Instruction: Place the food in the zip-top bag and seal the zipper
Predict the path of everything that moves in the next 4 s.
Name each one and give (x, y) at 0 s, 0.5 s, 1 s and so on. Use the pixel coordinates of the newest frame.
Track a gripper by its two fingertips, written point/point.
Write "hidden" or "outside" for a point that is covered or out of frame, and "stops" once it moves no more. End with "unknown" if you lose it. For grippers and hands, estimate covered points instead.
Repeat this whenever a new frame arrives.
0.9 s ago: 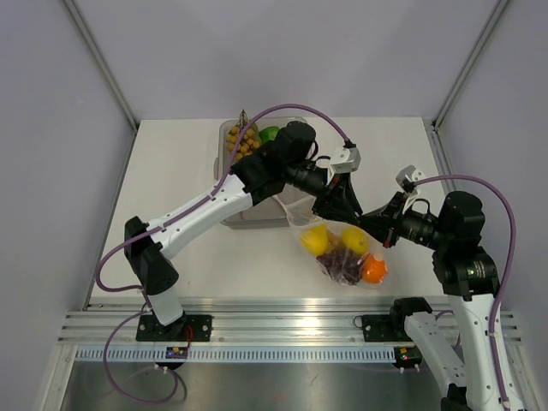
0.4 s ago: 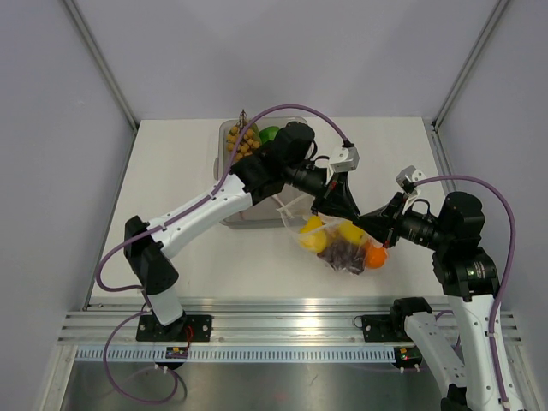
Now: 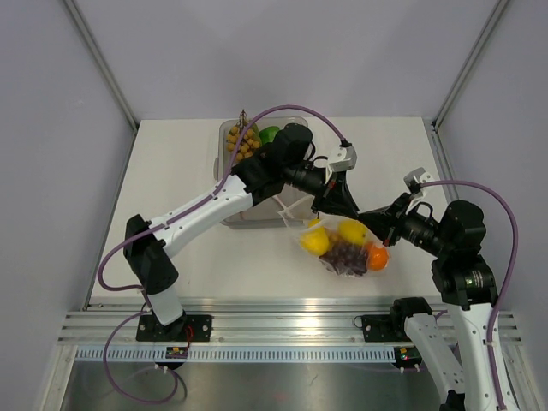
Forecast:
clear zip-top bag filled with fruit: (340, 241) (352, 234) (354, 227) (348, 222) (347, 221) (363, 209) (371, 192) (358, 203) (357, 208)
robot's left gripper: (359, 216)/(359, 216) (347, 216)/(347, 216) (322, 216)/(323, 216) (297, 225)/(297, 225) (290, 227)/(290, 228) (322, 197)/(323, 198) (341, 139)/(350, 151) (314, 156)/(331, 177) (238, 174)/(267, 187)
robot's right gripper: (359, 214)/(359, 214) (368, 201)/(368, 201) (377, 196)/(377, 196) (385, 192)/(385, 192) (383, 192)/(383, 192) (405, 186)/(405, 186) (413, 152)/(432, 155) (408, 167)/(443, 176) (405, 192)/(437, 207)

